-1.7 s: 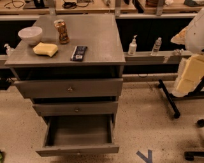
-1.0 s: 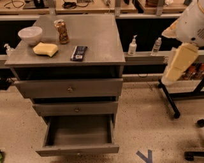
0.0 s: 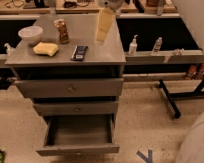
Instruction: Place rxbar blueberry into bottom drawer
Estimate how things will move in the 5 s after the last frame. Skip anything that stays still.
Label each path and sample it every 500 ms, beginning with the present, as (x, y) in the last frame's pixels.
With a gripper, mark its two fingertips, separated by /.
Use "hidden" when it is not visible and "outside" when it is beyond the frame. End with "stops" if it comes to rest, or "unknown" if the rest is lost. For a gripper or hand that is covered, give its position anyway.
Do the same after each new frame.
dark blue rxbar blueberry: (79, 53) (79, 53) (79, 53) (79, 53) (79, 53) (79, 53) (79, 53) (79, 53) (79, 53) (78, 53) (76, 49)
robot gripper with yellow fingers: (99, 43)/(99, 5) (94, 49)/(91, 14) (91, 54)/(89, 23) (89, 57)/(89, 28) (84, 57)/(86, 29) (77, 59)/(81, 33) (76, 60)/(80, 37) (76, 61)/(78, 40) (75, 60)/(76, 44) (75, 60)/(75, 46) (73, 56)/(73, 41)

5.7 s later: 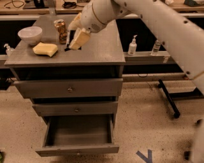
dark blue rxbar blueberry: (74, 39) (71, 39) (69, 44) (64, 56) (64, 61) (75, 84) (79, 94) (80, 96) (88, 102) (91, 110) (92, 114)
robot gripper with yellow fingers: (71, 48)/(69, 29) (68, 48)/(66, 27) (66, 54)/(65, 32) (60, 66)/(61, 45) (60, 71)/(62, 50) (71, 93)/(74, 74) (75, 102)/(78, 85) (76, 103)/(79, 87) (83, 108)/(88, 94) (86, 116)/(90, 103) (88, 119)/(91, 107)

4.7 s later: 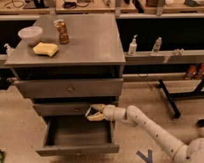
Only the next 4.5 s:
dark blue rxbar blueberry: (92, 113) (92, 114) (93, 117) (94, 122) (95, 124) (97, 125) (99, 127) (99, 129) (99, 134) (99, 135)
robot gripper with yellow fingers: (87, 118)/(91, 106) (88, 119)/(91, 107) (89, 123)/(91, 110) (90, 128)/(91, 115) (91, 130)/(92, 118) (93, 130)/(94, 119) (96, 132)/(95, 120) (95, 134)/(96, 120) (92, 138)/(97, 117) (94, 140)/(99, 116)

